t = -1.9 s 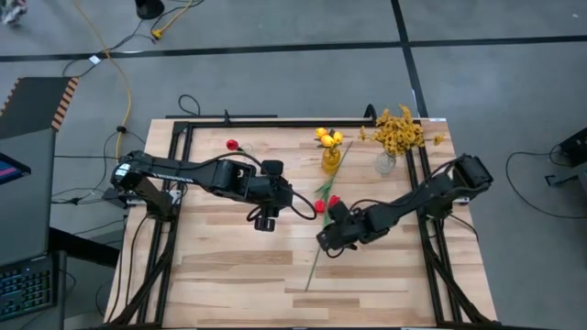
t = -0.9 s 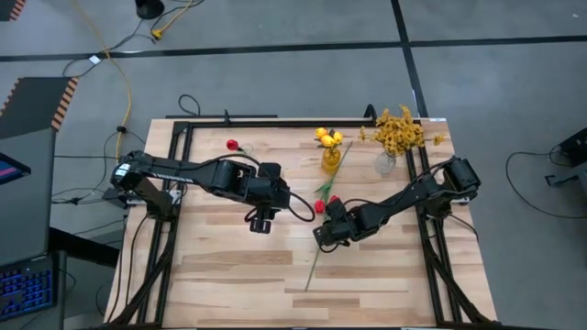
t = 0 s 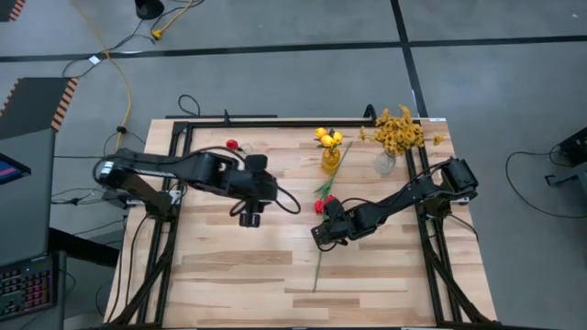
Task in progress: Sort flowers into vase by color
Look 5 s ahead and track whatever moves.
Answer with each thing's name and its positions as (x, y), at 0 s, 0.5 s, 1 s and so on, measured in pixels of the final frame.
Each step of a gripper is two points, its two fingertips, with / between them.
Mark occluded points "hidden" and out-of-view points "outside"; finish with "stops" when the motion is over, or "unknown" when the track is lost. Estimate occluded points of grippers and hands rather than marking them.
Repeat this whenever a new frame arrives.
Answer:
red tulip with long stem: (322, 240) (326, 247) (323, 245) (306, 223) (292, 203) (290, 192) (289, 193) (289, 196) (288, 194) (285, 191) (281, 189)
robot's left gripper: (272, 189)/(270, 202) (246, 175)/(246, 188) (236, 182)/(238, 193) (259, 198)/(259, 209) (264, 197)/(263, 208) (277, 197)/(277, 209) (290, 197)/(291, 208) (291, 194)/(292, 206) (292, 199)/(292, 204) stops
robot's right gripper: (326, 228)/(327, 228) (326, 232)/(326, 232) (322, 230)/(322, 230) (302, 219)/(302, 219) (292, 200)/(292, 200) (290, 189)/(291, 188) (290, 192)/(291, 191) (290, 196)/(290, 195) (289, 195)/(290, 194) stops

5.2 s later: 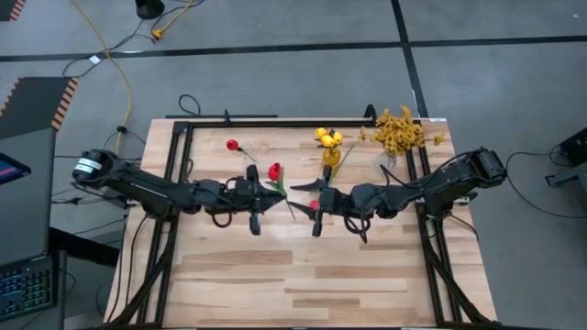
red tulip with long stem: (280, 188) (249, 163) (207, 139) (198, 122) (216, 108) (232, 99) (237, 106) (242, 113) (247, 117) (250, 124) (254, 133)
robot's left gripper: (287, 196)/(287, 196) (257, 168)/(257, 168) (229, 147)/(229, 147) (204, 115)/(204, 115) (218, 99)/(218, 99) (239, 107)/(239, 107) (239, 116)/(239, 116) (245, 122)/(245, 122) (248, 125)/(248, 125) (248, 124)/(249, 127) (246, 121)/(250, 128)

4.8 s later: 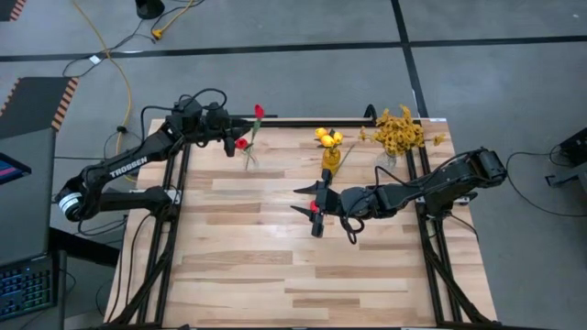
robot's left gripper: (247, 122)/(250, 128) (240, 115)/(245, 122) (216, 103)/(222, 112) (205, 128)/(210, 138) (209, 148)/(212, 158) (214, 162)/(214, 172) (223, 170)/(223, 180) stops
robot's right gripper: (291, 206)/(295, 191) (291, 206)/(295, 191) (294, 203)/(298, 189) (312, 202)/(314, 189) (329, 195)/(330, 182) (330, 193)/(330, 180) (328, 191)/(328, 179) (328, 195)/(327, 182) (329, 192)/(327, 180) (329, 193)/(328, 186) (328, 198)/(327, 195)

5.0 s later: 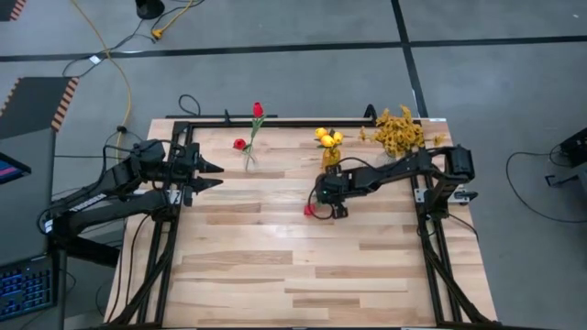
red tulip with long stem: (327, 188) (307, 193) (282, 191) (260, 177) (255, 169) (254, 164) (253, 163) (251, 162) (247, 157) (220, 151) (190, 139)
robot's left gripper: (224, 172)/(223, 181) (224, 171)/(224, 181) (224, 168)/(223, 178) (225, 169)/(223, 180) (243, 170)/(241, 182) (253, 165)/(252, 177) (259, 162)/(258, 174) (258, 164)/(258, 166) (258, 165)/(258, 165) (238, 160)/(238, 160) (207, 143)/(207, 143)
robot's right gripper: (328, 198)/(327, 195) (308, 206)/(308, 202) (282, 196)/(282, 193) (258, 178)/(259, 174) (254, 171)/(255, 167) (253, 165)/(254, 161) (253, 164)/(254, 160) (253, 164)/(254, 160) (252, 167)/(254, 159) (274, 169)/(277, 153) (319, 176)/(320, 159)

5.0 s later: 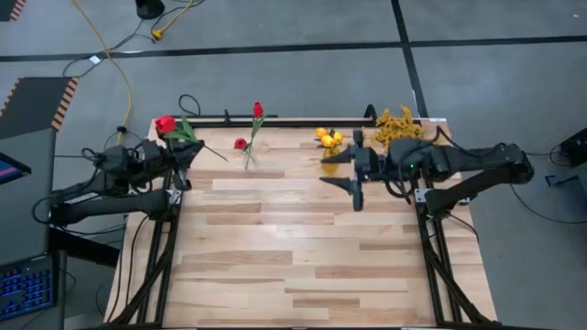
red tulip with long stem: (188, 138) (208, 134) (223, 120) (232, 120) (240, 123) (246, 126) (251, 132) (255, 138) stops
robot's left gripper: (206, 143)/(206, 143) (221, 142)/(221, 142) (229, 127)/(229, 127) (244, 125)/(244, 125) (247, 129)/(247, 129) (246, 131)/(246, 131) (243, 134)/(247, 140) (223, 140)/(227, 146) (216, 164)/(216, 165) (225, 177)/(225, 177) (227, 179)/(227, 179)
robot's right gripper: (320, 177)/(321, 161) (335, 180)/(336, 167) (351, 188)/(351, 175) (359, 191)/(359, 179) (361, 190)/(361, 178) (361, 190)/(361, 178) (361, 190)/(361, 178) (363, 186)/(364, 175) (363, 179)/(364, 173) (360, 180)/(360, 178) (360, 181)/(360, 180)

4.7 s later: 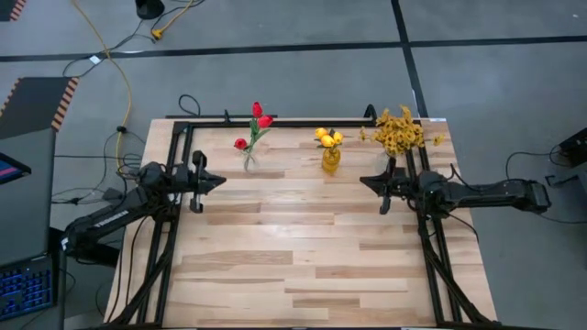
robot's left gripper: (226, 180)/(226, 180) (227, 181)/(227, 181) (228, 183)/(228, 183) (227, 181)/(227, 181) (227, 172)/(227, 172) (223, 160)/(223, 160) (226, 169)/(226, 169) (229, 181)/(229, 181) (229, 184)/(229, 184) (230, 189)/(230, 189) (230, 189)/(230, 189)

